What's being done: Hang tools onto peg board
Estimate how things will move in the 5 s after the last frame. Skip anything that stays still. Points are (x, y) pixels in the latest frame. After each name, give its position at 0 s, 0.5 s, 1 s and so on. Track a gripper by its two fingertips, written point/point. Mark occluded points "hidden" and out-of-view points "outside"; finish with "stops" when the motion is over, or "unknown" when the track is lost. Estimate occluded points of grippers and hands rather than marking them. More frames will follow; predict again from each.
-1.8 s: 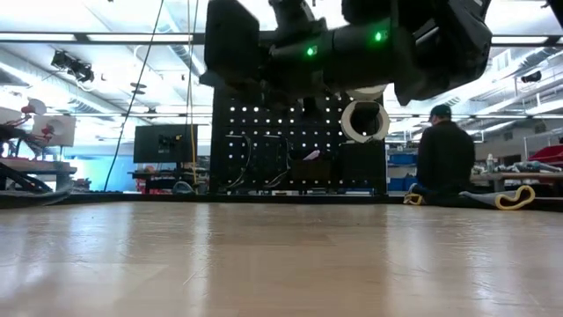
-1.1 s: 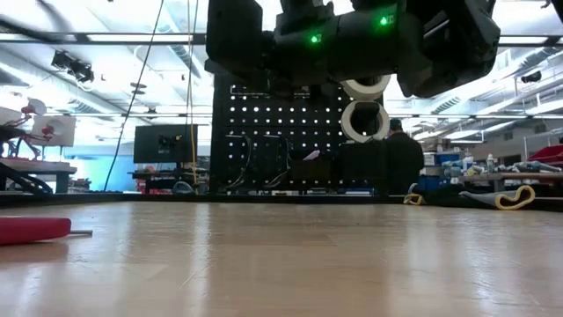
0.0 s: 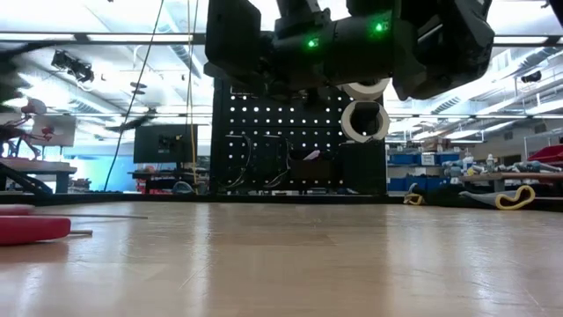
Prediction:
red T-handle hex key: (35, 231) (41, 232) hidden hidden hidden hidden hidden hidden (42, 163) (86, 61) (74, 24)
red T-handle hex key: (33, 212) (83, 212) hidden hidden hidden hidden hidden hidden (81, 212) stops
robot's left gripper: outside (14, 45)/outside outside outside outside outside (21, 55)/outside outside outside (48, 79)/outside (134, 82)/(54, 82)
robot's right gripper: (207, 60)/(233, 74) (145, 17)/(170, 38) (14, 83)/(71, 100) outside/(58, 206) outside/(65, 209) outside/(45, 214) outside/(51, 217) (17, 226)/(50, 222) (40, 133)/(66, 139) (119, 0)/(131, 33) outside

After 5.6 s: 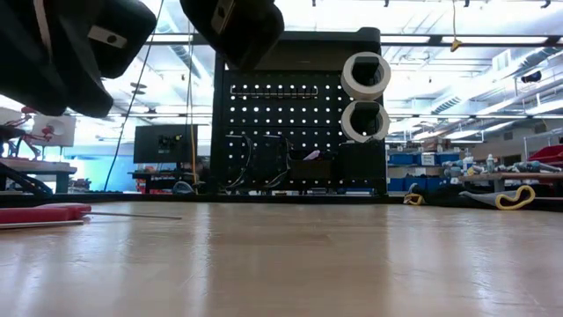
red T-handle hex key: (39, 7) hidden (177, 7) (203, 7) (196, 8) (195, 9) (195, 9) hidden hidden hidden hidden
robot's left gripper: (98, 111)/(63, 108) (29, 95)/(25, 94) (125, 105)/(125, 105) (207, 40)/(207, 40) (207, 24)/(207, 24) (208, 22)/(208, 22) (208, 21)/(208, 21) (209, 9)/(210, 7) outside outside (166, 21)/(156, 9)
robot's right gripper: outside outside outside outside/(287, 2) outside outside outside outside outside outside outside

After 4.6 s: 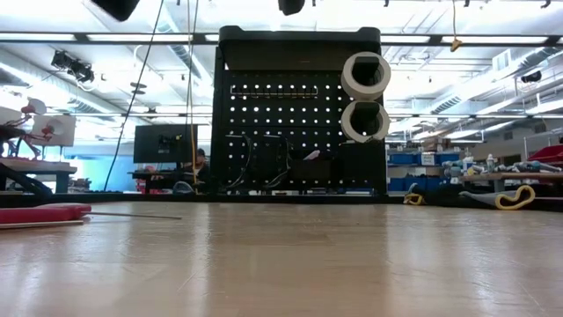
robot's left gripper: outside (173, 1)/outside outside outside outside outside outside outside (240, 69)/(240, 69) (242, 97)/(242, 97) (228, 103)/(228, 103)
robot's right gripper: outside outside outside outside outside outside outside outside (129, 96)/(150, 121) (136, 127)/(154, 142) (130, 105)/(144, 123)

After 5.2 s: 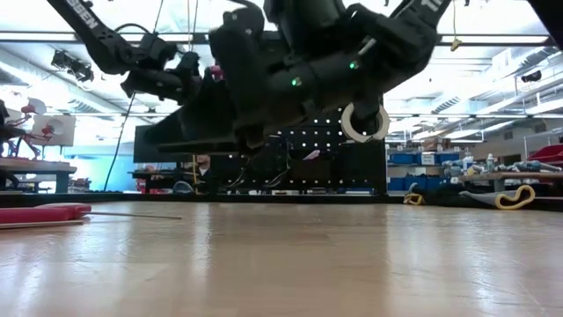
red T-handle hex key: (218, 82) (224, 93) hidden hidden hidden hidden hidden hidden hidden hidden (239, 98)
robot's left gripper: (226, 100)/(226, 100) (236, 117)/(236, 117) (237, 113)/(237, 113) (239, 109)/(239, 109) (239, 108)/(239, 108) (243, 106)/(243, 106) (246, 112)/(246, 112) (243, 116)/(243, 115) (231, 123)/(233, 120) (220, 104)/(222, 101) (199, 91)/(199, 87)
robot's right gripper: (145, 121)/(157, 132) (162, 137)/(170, 143) (162, 138)/(169, 145) (167, 149)/(174, 157) (167, 148)/(175, 155) (163, 138)/(171, 146) (163, 138)/(171, 146) (165, 144)/(172, 152) (169, 157)/(175, 165) (169, 160)/(177, 168) (202, 191)/(211, 190)

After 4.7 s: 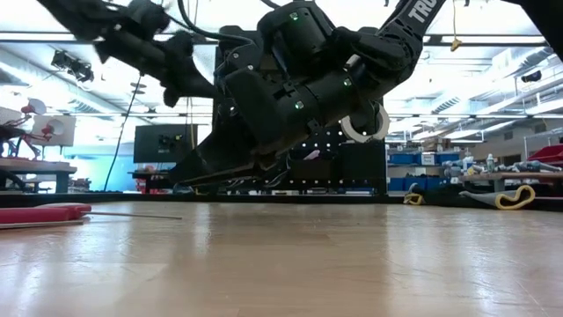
red T-handle hex key: (81, 212) (81, 212) (81, 212) (81, 212) (81, 212) (81, 212) (150, 115) (260, 48) (249, 42) (225, 26) (225, 41)
robot's left gripper: (216, 95)/(217, 92) (171, 89)/(168, 82) (82, 148)/(73, 141) (86, 188)/(79, 184) (114, 160)/(109, 156) (148, 108)/(145, 103) (154, 19)/(154, 19) outside outside (204, 33)/(205, 12) (224, 46)/(225, 25)
robot's right gripper: (170, 162)/(178, 169) (221, 183)/(228, 180) (236, 160)/(242, 159) (171, 148)/(181, 149) (113, 193)/(125, 191) (121, 221)/(122, 221) (174, 114)/(175, 114) (274, 47)/(274, 47) (263, 44)/(263, 44) (246, 30)/(246, 30) (245, 44)/(246, 44)

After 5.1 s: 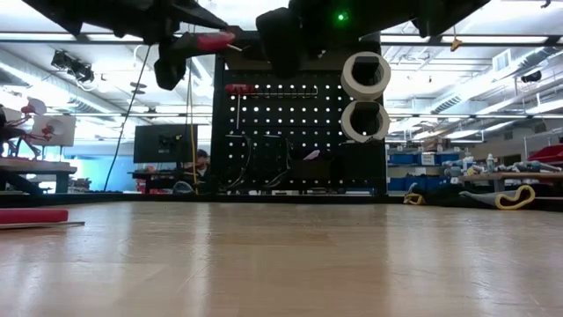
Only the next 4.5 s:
red T-handle hex key: (225, 44) (227, 55) (229, 78) (237, 102) (239, 105) (240, 103) (243, 100) (250, 89) (253, 80) (257, 87)
robot's left gripper: (225, 47)/(226, 27) (226, 48)/(227, 42) (221, 72)/(222, 67) (234, 92)/(237, 88) (235, 96)/(237, 92) (236, 95)/(238, 91) (236, 92)/(240, 84) (197, 14)/(200, 7) (170, 4)/outside (169, 12)/(171, 5)
robot's right gripper: (246, 45)/(246, 45) (248, 50)/(249, 49) (271, 104)/(279, 96) (277, 137)/(283, 129) (281, 137)/(286, 131) (285, 136)/(285, 135) (283, 137)/(283, 137) (273, 114)/(273, 114) (252, 104)/(252, 104) (260, 110)/(260, 110)

